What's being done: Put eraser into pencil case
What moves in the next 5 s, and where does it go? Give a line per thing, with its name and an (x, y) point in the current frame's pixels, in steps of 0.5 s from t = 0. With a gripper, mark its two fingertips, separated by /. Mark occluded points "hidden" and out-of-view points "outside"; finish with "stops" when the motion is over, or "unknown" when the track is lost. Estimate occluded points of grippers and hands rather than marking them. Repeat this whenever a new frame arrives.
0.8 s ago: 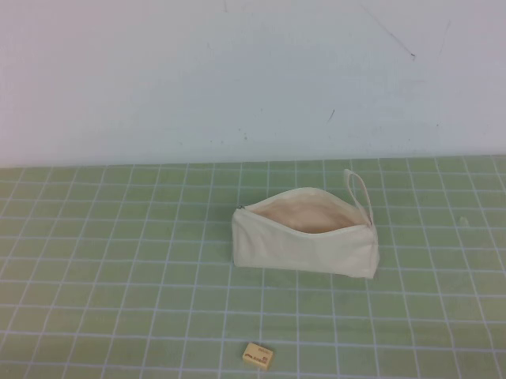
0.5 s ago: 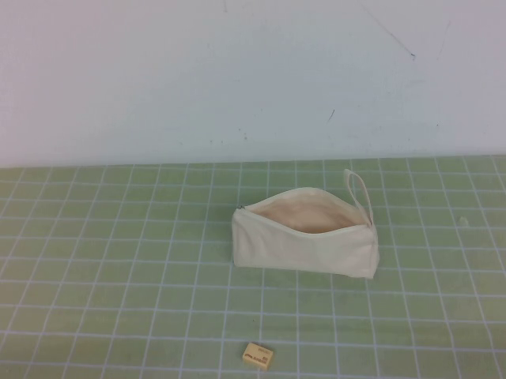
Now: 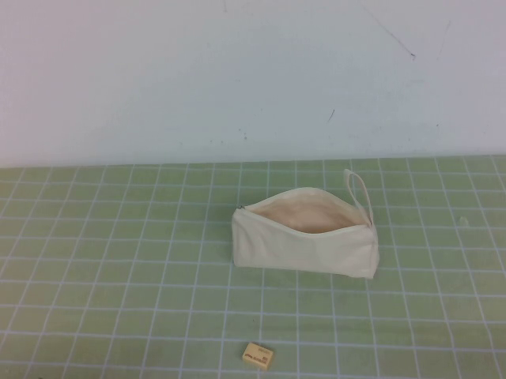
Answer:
robot's left gripper: outside (21, 344)/(21, 344) (131, 349)/(131, 349) (213, 336)/(213, 336) (224, 350)/(245, 370) (243, 343)/(274, 361) (243, 354)/(272, 371) (238, 354)/(258, 367) (256, 224)/(277, 238) (302, 196)/(321, 207) (294, 198)/(322, 213)

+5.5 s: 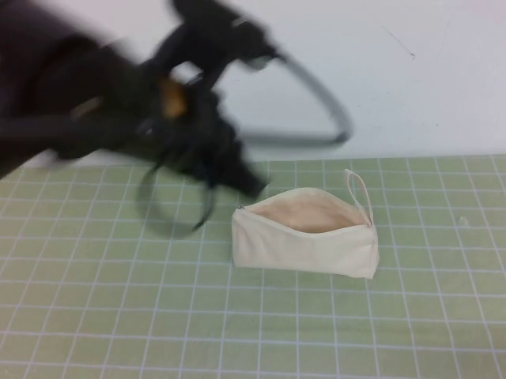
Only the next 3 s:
robot's left gripper: (227, 154)/(228, 155) (107, 278)/(107, 278) (34, 324)/(34, 324) outside outside outside outside

